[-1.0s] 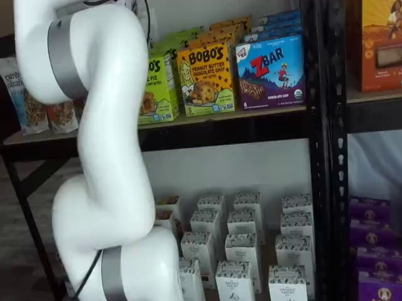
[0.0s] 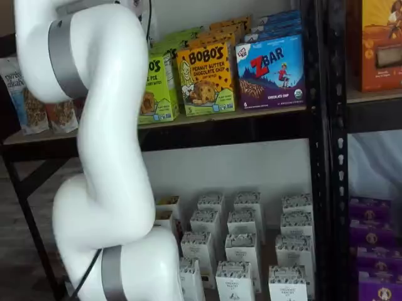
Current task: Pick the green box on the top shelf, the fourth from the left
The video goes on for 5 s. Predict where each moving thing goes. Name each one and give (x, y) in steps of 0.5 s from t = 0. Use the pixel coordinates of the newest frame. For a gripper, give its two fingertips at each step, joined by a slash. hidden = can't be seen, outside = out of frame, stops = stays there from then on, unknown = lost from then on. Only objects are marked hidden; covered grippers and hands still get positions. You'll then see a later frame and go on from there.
white gripper with black fingers: (128, 44)/(147, 39) (131, 49)/(149, 44) (134, 54)/(151, 48) (137, 63)/(155, 57) (138, 70)/(156, 63) (139, 75)/(156, 69) (140, 78)/(156, 72) (141, 79)/(155, 73) (142, 78)/(153, 73) stops

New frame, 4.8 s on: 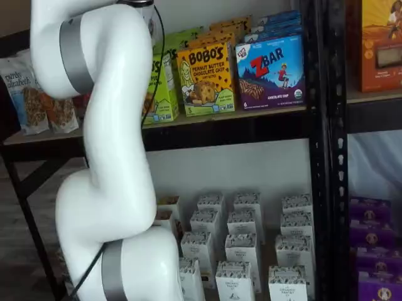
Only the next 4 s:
green Bobo's apple pie box: (152, 90) (151, 90) (150, 90) (148, 91) (146, 93) (144, 93) (142, 94) (140, 95) (139, 99)
white gripper with black fingers: (143, 78)/(152, 73) (142, 78)/(151, 73) (140, 77)/(150, 72) (138, 77)/(148, 72) (136, 78)/(146, 73) (134, 77)/(144, 72) (132, 77)/(143, 72) (129, 77)/(141, 72) (128, 82)/(140, 77)

